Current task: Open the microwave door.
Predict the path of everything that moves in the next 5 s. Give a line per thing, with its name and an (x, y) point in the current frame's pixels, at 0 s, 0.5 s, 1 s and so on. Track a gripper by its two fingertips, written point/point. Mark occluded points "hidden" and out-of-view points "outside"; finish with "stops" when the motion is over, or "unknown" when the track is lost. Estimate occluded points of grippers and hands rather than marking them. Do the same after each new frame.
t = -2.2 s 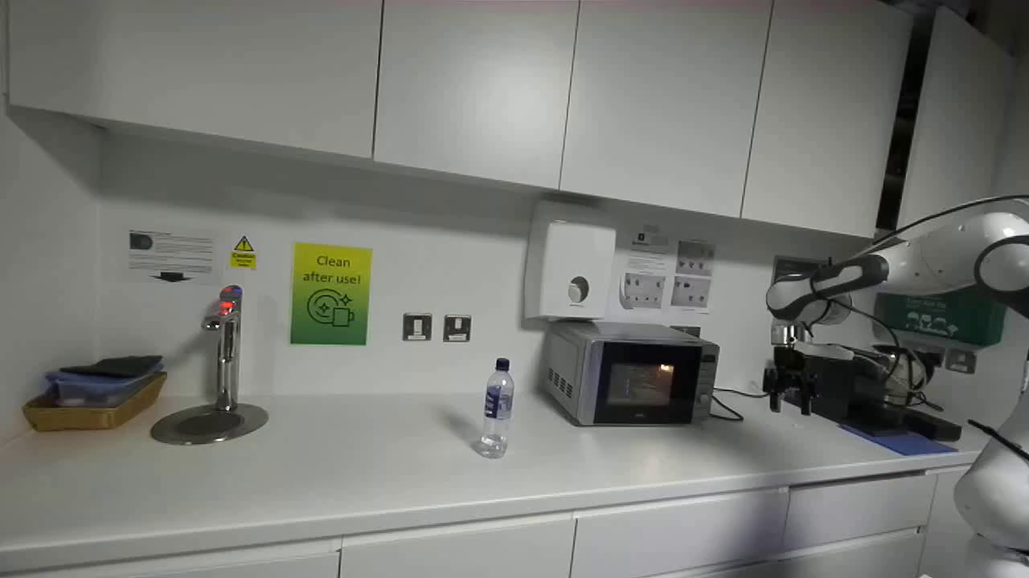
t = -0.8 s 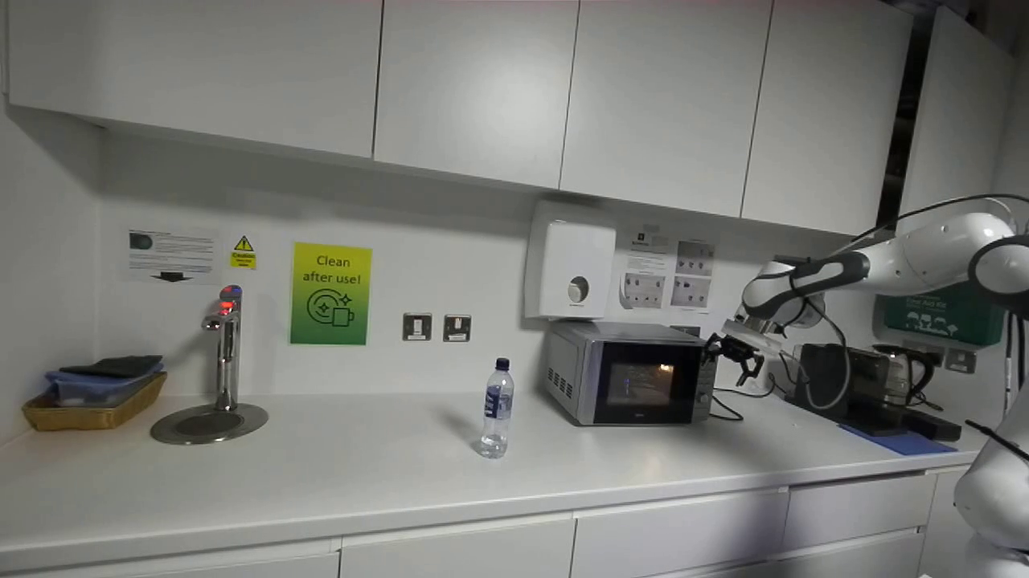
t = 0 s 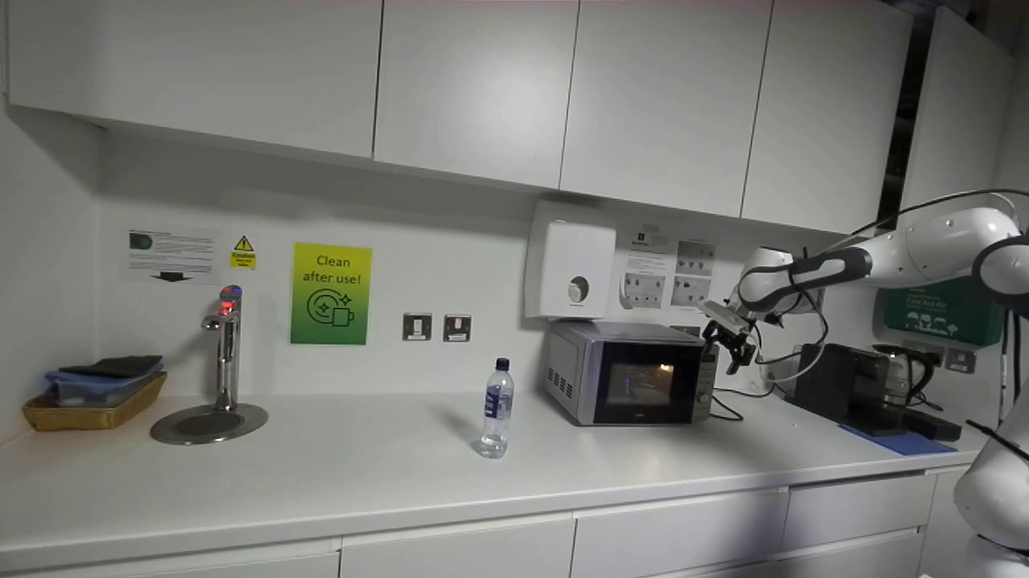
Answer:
gripper: (728, 374)/(706, 355) (723, 360)/(705, 342) (717, 355)/(700, 336) (713, 361)/(695, 342) (708, 363)/(689, 344) (708, 364)/(689, 345) (712, 369)/(691, 351) (712, 366)/(691, 349) (711, 371)/(693, 355) stops

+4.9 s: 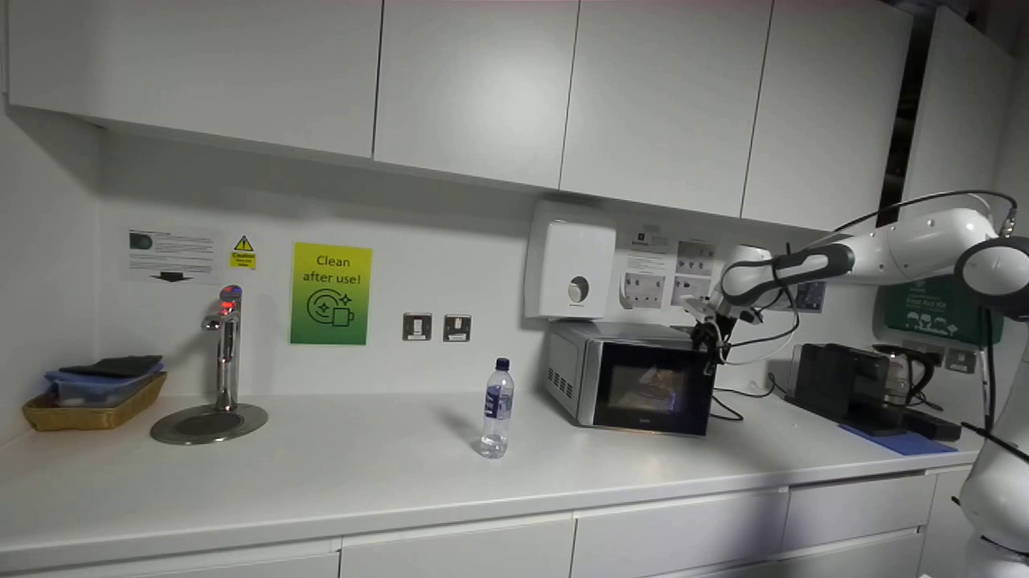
gripper: (706, 374)/(692, 358) (702, 379)/(688, 362) (697, 381)/(689, 366) (694, 377)/(689, 361) stops

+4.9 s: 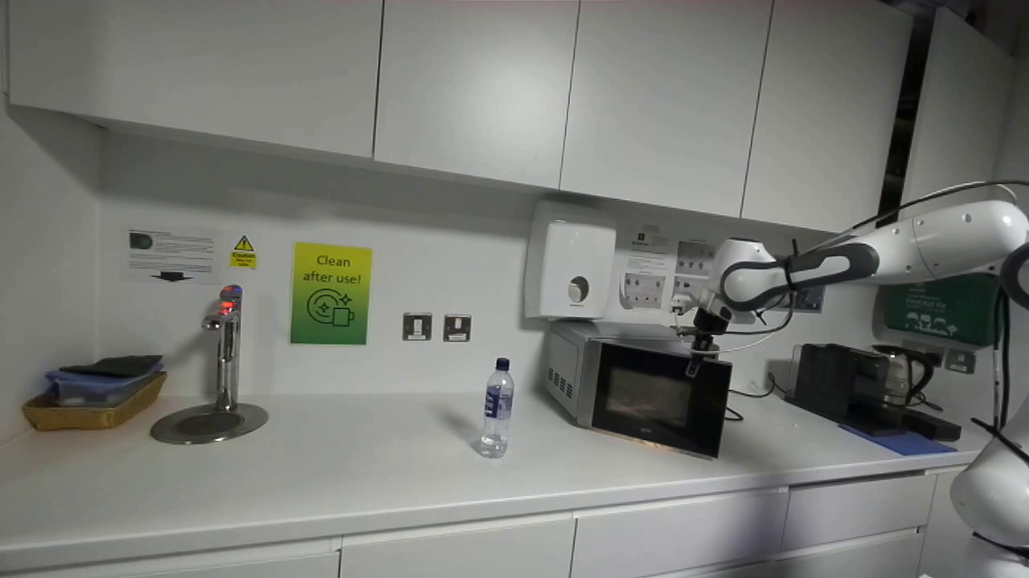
black microwave door: (659, 397) (659, 398) (656, 403) (657, 403) (657, 403) (654, 405) (645, 409) stops
gripper: (690, 375)/(693, 362) (673, 384)/(677, 371) (660, 387)/(661, 374) (658, 386)/(659, 373) (671, 387)/(674, 375) (670, 389)/(678, 380) (649, 390)/(661, 380) (637, 379)/(651, 367) (627, 369)/(641, 357) (619, 349)/(633, 338) (622, 320)/(637, 308)

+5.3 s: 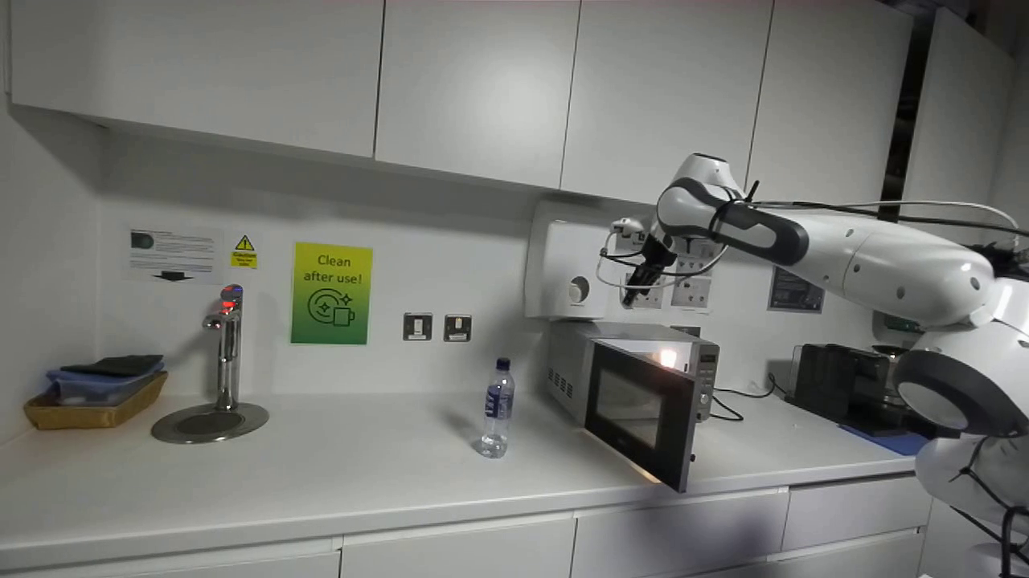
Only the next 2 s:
gripper: (627, 306)/(642, 294) (641, 279)/(659, 268) (663, 253)/(684, 245) (683, 245)/(708, 238) (681, 246)/(706, 239)

